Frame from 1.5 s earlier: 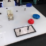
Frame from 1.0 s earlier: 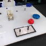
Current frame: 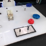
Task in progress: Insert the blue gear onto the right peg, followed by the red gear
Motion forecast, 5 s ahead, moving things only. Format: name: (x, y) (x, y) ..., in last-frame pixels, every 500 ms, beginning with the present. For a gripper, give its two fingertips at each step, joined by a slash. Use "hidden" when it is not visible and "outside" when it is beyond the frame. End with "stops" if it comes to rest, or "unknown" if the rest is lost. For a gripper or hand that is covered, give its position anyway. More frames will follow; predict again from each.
blue gear: (36, 16) (36, 16) (36, 16) (36, 16) (36, 16) (36, 16) (37, 16) (38, 16) (39, 15) (39, 13) (38, 13)
robot gripper: (39, 4)/(45, 3) (37, 9)/(45, 8) (35, 14)/(44, 13) (33, 18)/(43, 17) (33, 18)/(43, 17) (33, 18)/(43, 17) (34, 18)/(43, 17) (35, 18)/(42, 17) (36, 17)/(42, 16) (36, 15)/(43, 14) (34, 15)/(42, 14)

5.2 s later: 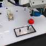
blue gear: (37, 14) (35, 18) (33, 23) (31, 26) (31, 26) (30, 26) (29, 27) (29, 29) (28, 29) stops
robot gripper: (33, 16)/(41, 14) (30, 20)/(39, 19) (28, 25)/(38, 23) (27, 28)/(36, 26) (26, 28)/(36, 26) (26, 28)/(35, 26) (25, 29)/(34, 27) (24, 31)/(34, 29) (24, 31)/(35, 29) (25, 26)/(38, 24) (25, 22)/(38, 20)

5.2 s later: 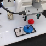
red gear: (31, 21) (31, 21) (31, 21) (32, 20) (34, 19) (35, 18) (33, 20) (32, 22) (31, 24) (30, 25) (30, 25)
robot gripper: (26, 21)/(38, 18) (26, 21)/(38, 19) (26, 23)/(37, 21) (28, 23)/(37, 21) (30, 21)/(38, 19) (32, 20)/(38, 18) (30, 22)/(37, 21) (28, 24)/(35, 23) (27, 26)/(34, 25) (26, 27)/(34, 26) (26, 27)/(34, 26)

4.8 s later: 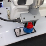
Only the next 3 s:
red gear: (30, 25) (30, 25) (30, 25) (29, 26) (29, 26) (29, 27) (29, 28)
robot gripper: (26, 27)/(34, 26) (26, 27)/(34, 25) (26, 27)/(33, 26) (26, 28)/(33, 26) (26, 28)/(33, 27) (25, 29)/(33, 28) (25, 30)/(33, 28)

